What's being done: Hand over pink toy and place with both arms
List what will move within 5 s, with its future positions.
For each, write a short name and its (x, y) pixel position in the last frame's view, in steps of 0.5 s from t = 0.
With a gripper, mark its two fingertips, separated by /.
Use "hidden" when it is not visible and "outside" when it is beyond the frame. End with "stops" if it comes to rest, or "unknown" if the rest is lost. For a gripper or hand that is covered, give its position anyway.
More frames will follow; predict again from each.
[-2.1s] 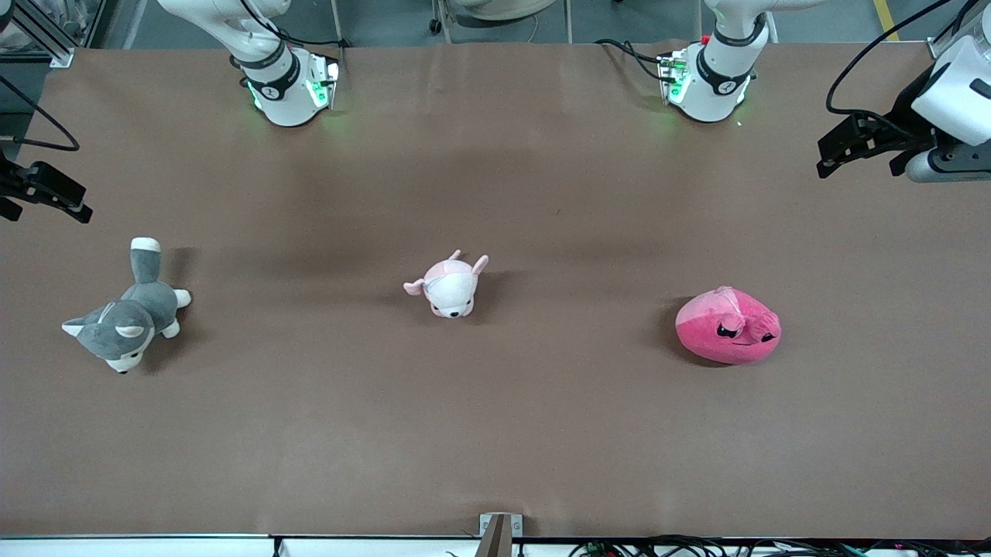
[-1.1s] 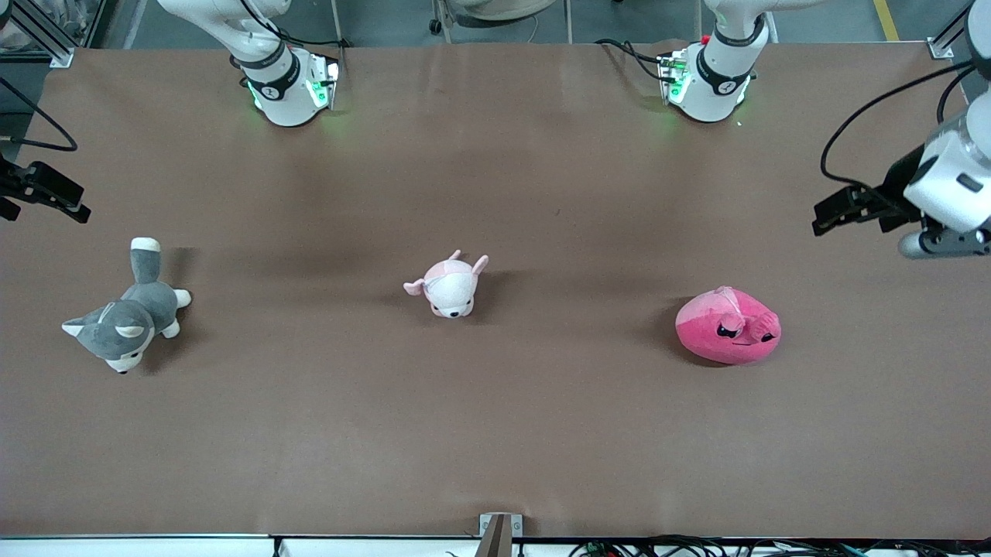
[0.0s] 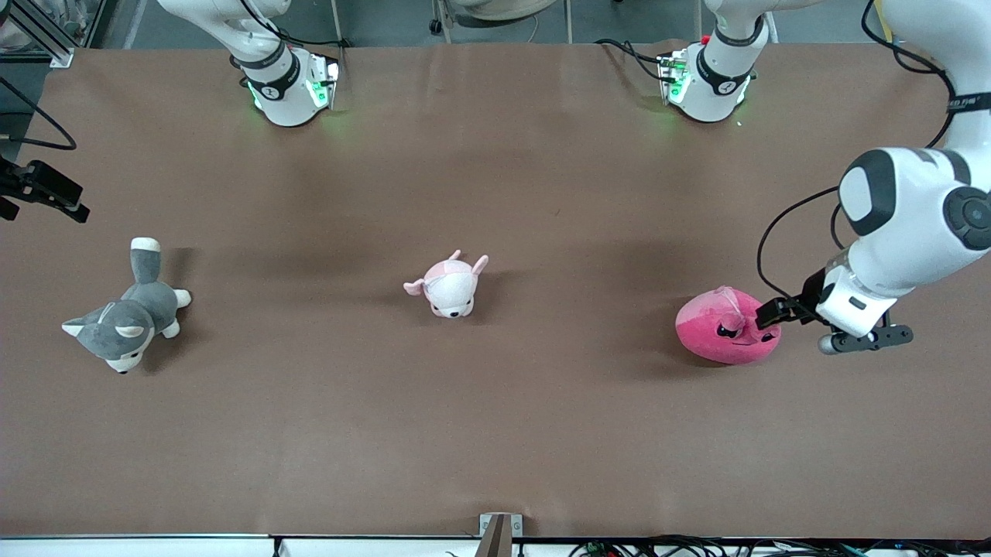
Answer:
bright pink round plush toy: (728, 325) (728, 325) (714, 322) (698, 318) (636, 299) (540, 272) (474, 262) (408, 251) stops
robot's left gripper: (762, 325)/(802, 320) (757, 336)/(782, 333) (762, 333)/(768, 332) (745, 330)/(750, 329) (678, 306)/(683, 304) (556, 262)/(562, 260) (465, 248)/(470, 246) (419, 239)/(424, 237) stops
robot's right gripper: (17, 214)/(83, 217) (18, 214)/(84, 217) (27, 213)/(93, 215) (71, 215)/(128, 211) (164, 212)/(211, 195) (264, 218)/(298, 205) (306, 234)/(337, 222) (341, 238)/(374, 229) (348, 254)/(381, 247) (355, 252)/(388, 245) (364, 249)/(391, 243)

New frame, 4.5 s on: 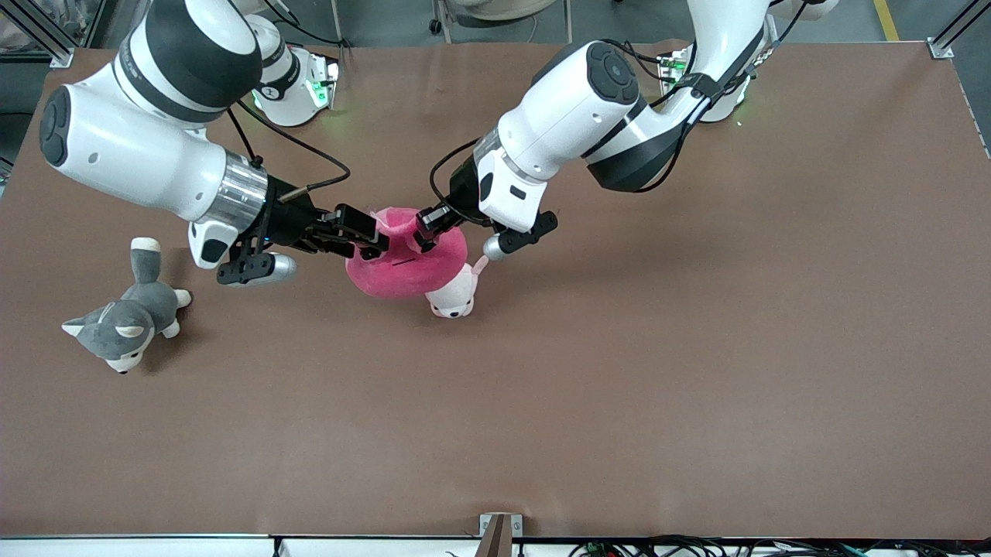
bright pink round plush toy: (406, 254) (408, 254) (408, 256) (385, 265) (338, 272) (279, 296) (264, 304) (276, 302) (281, 304) (284, 308) (280, 313)
robot's left gripper: (418, 241)/(423, 239) (417, 242)/(422, 239) (415, 244)/(420, 242) (406, 251)/(434, 239) (462, 270)/(511, 259) (611, 313)/(668, 302) (724, 289)/(791, 279) (808, 225)/(877, 220) (826, 182)/(892, 176) stops
robot's right gripper: (355, 252)/(388, 245) (365, 249)/(391, 243) (376, 242)/(383, 240) (375, 241)/(382, 240) (298, 260)/(304, 259) (231, 292)/(237, 291) (236, 289)/(240, 288) (241, 293)/(244, 292) (251, 295)/(254, 295) (252, 300)/(255, 299) (205, 313)/(222, 308)

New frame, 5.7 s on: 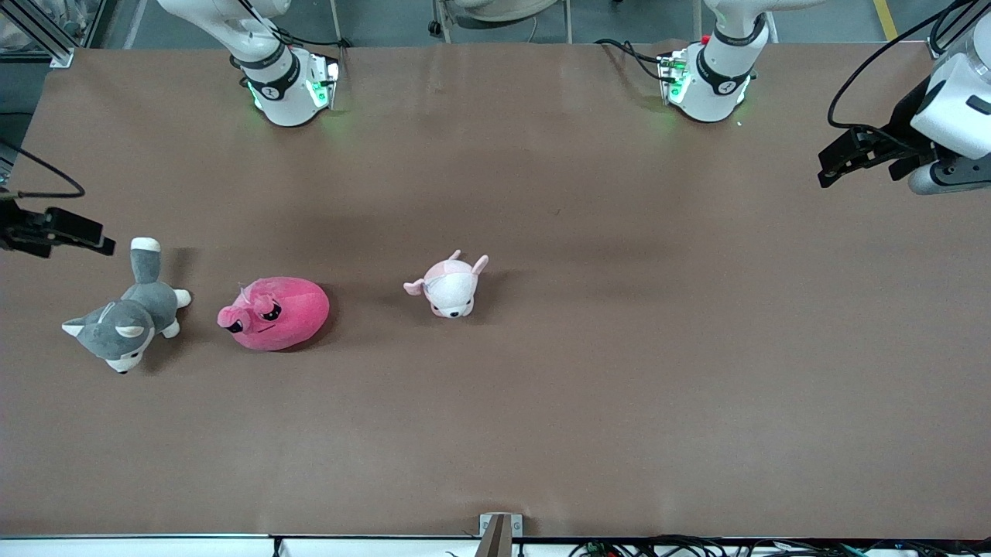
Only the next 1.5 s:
robot's right gripper: (54, 252)/(112, 249) outside/(61, 227) outside/(53, 233) outside/(60, 227)

